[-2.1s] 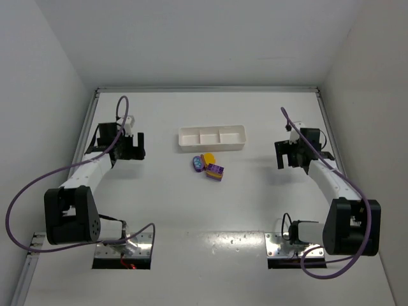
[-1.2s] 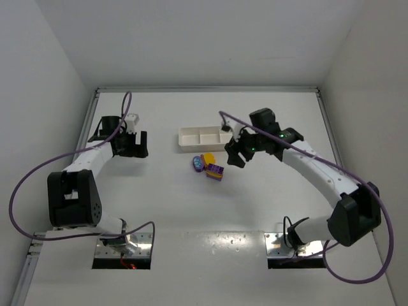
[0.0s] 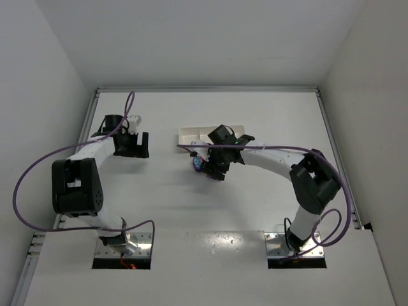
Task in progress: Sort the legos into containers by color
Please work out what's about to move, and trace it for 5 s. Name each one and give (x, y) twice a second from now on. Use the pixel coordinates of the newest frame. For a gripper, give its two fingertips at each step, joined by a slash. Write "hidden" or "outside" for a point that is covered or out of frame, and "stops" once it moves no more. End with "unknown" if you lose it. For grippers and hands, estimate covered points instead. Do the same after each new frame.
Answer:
purple rectangular brick: hidden (214, 176) (204, 163) (198, 169) (198, 167) (198, 168) (198, 169) (187, 142) hidden hidden hidden
brown flat plate: hidden (214, 175) (206, 160) (201, 165) (202, 163) (205, 160) (219, 145) (226, 143) (228, 143) (224, 144) (217, 148)
yellow curved brick: hidden (215, 173) (208, 156) (203, 162) (204, 159) (208, 156) (221, 142) (229, 140) (231, 139) (227, 141) (220, 145)
purple studded curved brick: hidden (215, 169) (211, 151) (207, 158) (208, 154) (211, 151) (225, 137) (233, 135) (235, 134) (231, 136) (224, 139)
robot's left gripper: (129, 154)/(148, 156) (130, 155)/(148, 157) (155, 152)/(166, 161) (183, 160)/(184, 170) (195, 162)/(195, 170) (199, 166)/(199, 169) (197, 169)/(198, 172) (181, 129)/(187, 132) (177, 133)/(189, 137) (202, 142)/(208, 148) (211, 149)/(212, 154)
robot's right gripper: (213, 177)/(216, 164) (214, 174)/(215, 168) (210, 156)/(211, 152) (205, 160)/(205, 159) (205, 157)/(204, 157) (204, 157)/(204, 157) (221, 141)/(222, 140) (230, 138)/(232, 137) (234, 137)/(236, 136) (230, 137)/(230, 137) (221, 143)/(221, 143)

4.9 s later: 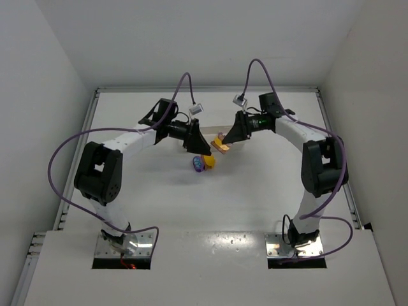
brown flat plate: (218, 148) (215, 150) (214, 152) (215, 152) (215, 155) (211, 143) hidden hidden hidden hidden hidden
yellow curved brick: (221, 144) (218, 146) (217, 149) (217, 148) (234, 133) (240, 132) (242, 132) (241, 132) (233, 141) (229, 146) (229, 147)
purple studded curved brick: (225, 139) (222, 141) (221, 143) (221, 142) (237, 128) (244, 127) (246, 127) (246, 127) (238, 137) (234, 141) (233, 143)
robot's left gripper: (211, 149)/(212, 154) (212, 148)/(212, 152) (212, 150)/(212, 152) (213, 151)/(213, 153) (212, 154)/(213, 157) (207, 130)/(213, 134) (201, 133)/(211, 139) (217, 141)/(225, 149) (224, 147)/(227, 154) stops
robot's right gripper: (222, 142)/(222, 142) (219, 144)/(218, 144) (217, 146)/(217, 146) (218, 144)/(218, 144) (235, 131)/(235, 131) (243, 130)/(244, 130) (243, 129)/(244, 129) (242, 130)/(243, 130) (234, 140)/(233, 141) (230, 144)/(229, 144) (229, 146)/(228, 146)

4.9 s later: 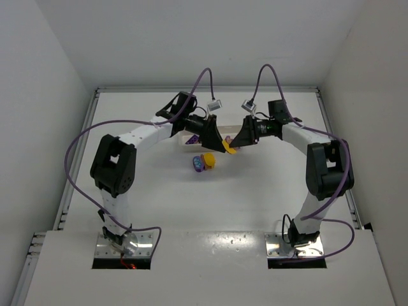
purple studded curved brick: (233, 143) (232, 143) (231, 144) (231, 144) (241, 139) (250, 133) (259, 129) (264, 127) (229, 134) (199, 131) (186, 132)
robot's left gripper: (226, 147)/(226, 151) (226, 147)/(226, 149) (226, 148)/(226, 150) (226, 148)/(225, 151) (224, 152)/(224, 154) (221, 141)/(225, 144) (229, 130)/(235, 134) (225, 130)/(237, 137) (172, 91)/(191, 93) (129, 103)/(150, 102) (128, 107)/(146, 105)
robot's right gripper: (229, 145)/(228, 146) (228, 147)/(227, 147) (227, 147)/(227, 147) (227, 147)/(226, 147) (234, 143)/(233, 143) (249, 133)/(250, 133) (258, 130)/(260, 130) (261, 129)/(262, 129) (230, 134)/(232, 134) (198, 137)/(201, 136) (183, 137)/(186, 135)

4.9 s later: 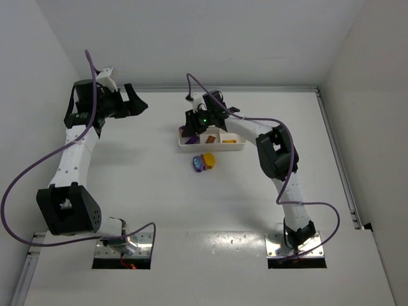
robot's left gripper: (128, 107)/(146, 105) (130, 108)/(147, 105) (155, 124)/(170, 133) (189, 167)/(192, 186) (196, 164)/(200, 183) (200, 154)/(205, 172) (202, 152)/(208, 169) (201, 151)/(207, 168) (201, 152)/(206, 166) (201, 157)/(205, 168) (200, 161)/(204, 173)
robot's right gripper: (184, 135)/(187, 133) (182, 139)/(190, 135) (199, 120)/(211, 114) (249, 134)/(260, 133) (253, 131)/(263, 131) (254, 130)/(264, 130) (255, 130)/(264, 130) (255, 130)/(264, 130) (254, 131)/(263, 131) stops

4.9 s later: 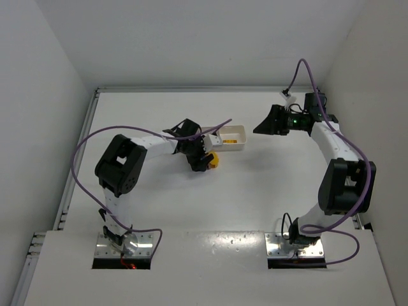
purple oval brick with teal print: hidden (208, 165) (211, 165) (213, 164) (214, 164) (197, 149) (190, 140) (191, 137) stops
yellow round brick with orange print: (213, 160) (217, 162) (221, 163) (223, 162) (224, 161) (210, 158) (201, 159) stops
brown flat plate: (208, 161) (212, 163) (216, 164) (218, 163) (219, 163) (209, 156) (199, 155) (193, 158) (193, 158) (193, 158) hidden
robot's left gripper: (201, 158)/(205, 170) (204, 160)/(208, 174) (210, 159)/(214, 173) (210, 157)/(214, 172) (209, 154)/(214, 169) (190, 147)/(197, 160) (189, 128)/(197, 138) (183, 128)/(193, 137) (185, 133)/(193, 144) (179, 158)/(180, 173) (190, 162)/(190, 175)
robot's right gripper: (254, 131)/(263, 131) (238, 149)/(241, 152) (225, 156)/(227, 158) (224, 157)/(226, 159) (225, 158)/(227, 159) (227, 156)/(229, 157) (228, 156)/(230, 157) stops

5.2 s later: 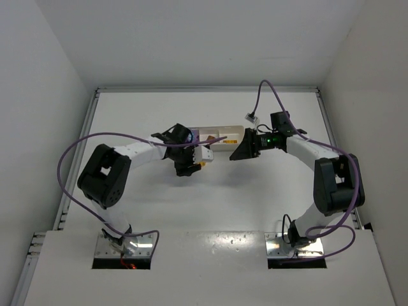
yellow round brick with orange print: (200, 161) (201, 160) (203, 161) (204, 162) (204, 167) (213, 159) (218, 156) (219, 156) (219, 157) (220, 159) (225, 167)
robot's left gripper: (190, 164)/(190, 175) (190, 158)/(192, 171) (196, 158)/(201, 170) (200, 161)/(204, 170) (200, 164)/(204, 174) (207, 154)/(212, 165) (213, 154)/(217, 165) (215, 154)/(219, 165) (214, 155)/(219, 165) (215, 159)/(219, 175) (207, 154)/(208, 165)
robot's right gripper: (230, 158)/(233, 158) (230, 158)/(233, 159) (230, 159)/(233, 159) (230, 159)/(233, 159) (230, 160)/(234, 161) (224, 164)/(227, 165) (222, 160)/(225, 162) (219, 157)/(221, 159) (219, 158)/(220, 159) (221, 161)/(222, 161) (227, 169)/(228, 167)

